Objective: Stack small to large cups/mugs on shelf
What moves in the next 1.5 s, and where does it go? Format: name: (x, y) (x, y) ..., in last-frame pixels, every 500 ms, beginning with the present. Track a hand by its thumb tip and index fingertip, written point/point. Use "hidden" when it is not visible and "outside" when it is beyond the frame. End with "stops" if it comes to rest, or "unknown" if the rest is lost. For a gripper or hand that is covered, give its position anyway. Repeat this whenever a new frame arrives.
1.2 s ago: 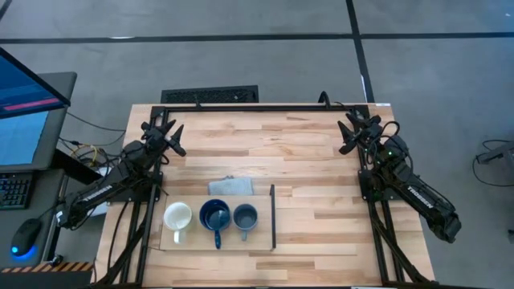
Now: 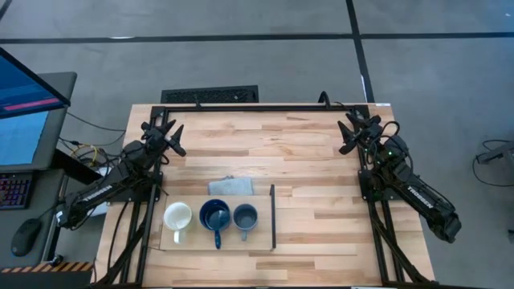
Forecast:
human hand: outside (0, 255)/(10, 244) (5, 244)/(18, 230) (5, 244)/(18, 230)

